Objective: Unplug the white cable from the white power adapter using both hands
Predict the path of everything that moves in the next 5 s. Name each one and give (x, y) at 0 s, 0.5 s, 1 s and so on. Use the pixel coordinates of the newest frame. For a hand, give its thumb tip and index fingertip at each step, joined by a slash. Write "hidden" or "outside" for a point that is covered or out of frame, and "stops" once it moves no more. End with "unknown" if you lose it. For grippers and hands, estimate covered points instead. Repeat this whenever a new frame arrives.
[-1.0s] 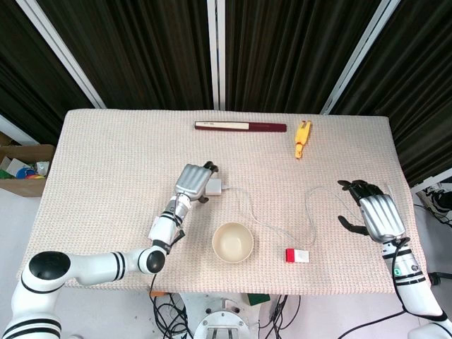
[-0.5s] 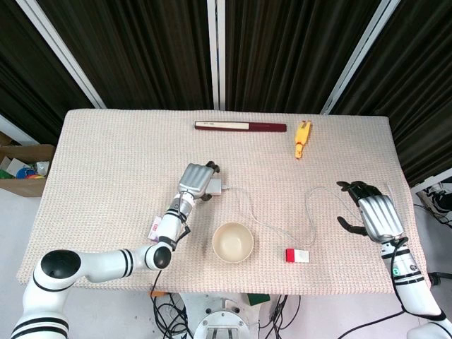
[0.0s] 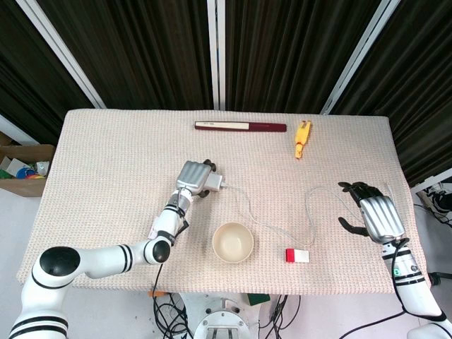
white power adapter: (213, 182) (213, 182) (216, 180) (218, 175) (220, 174) (226, 174) (228, 174) (228, 175) (220, 173) (199, 170) (189, 171)
left robot hand: (208, 192)/(215, 170) (210, 190)/(215, 170) (215, 189)/(217, 171) (215, 185)/(217, 166) (218, 184)/(218, 164) (225, 184)/(225, 164) (226, 185)/(226, 165) (227, 186)/(227, 166) (219, 183)/(219, 163) (194, 179)/(194, 158) (163, 172)/(167, 142)
right robot hand: (340, 218)/(339, 184) (340, 219)/(340, 184) (332, 213)/(331, 179) (304, 187)/(304, 160) (249, 180)/(250, 163) (241, 183)/(243, 169) (239, 181)/(241, 171) (240, 181)/(241, 172) (243, 180)/(246, 173) (258, 178)/(261, 167) (283, 171)/(285, 143)

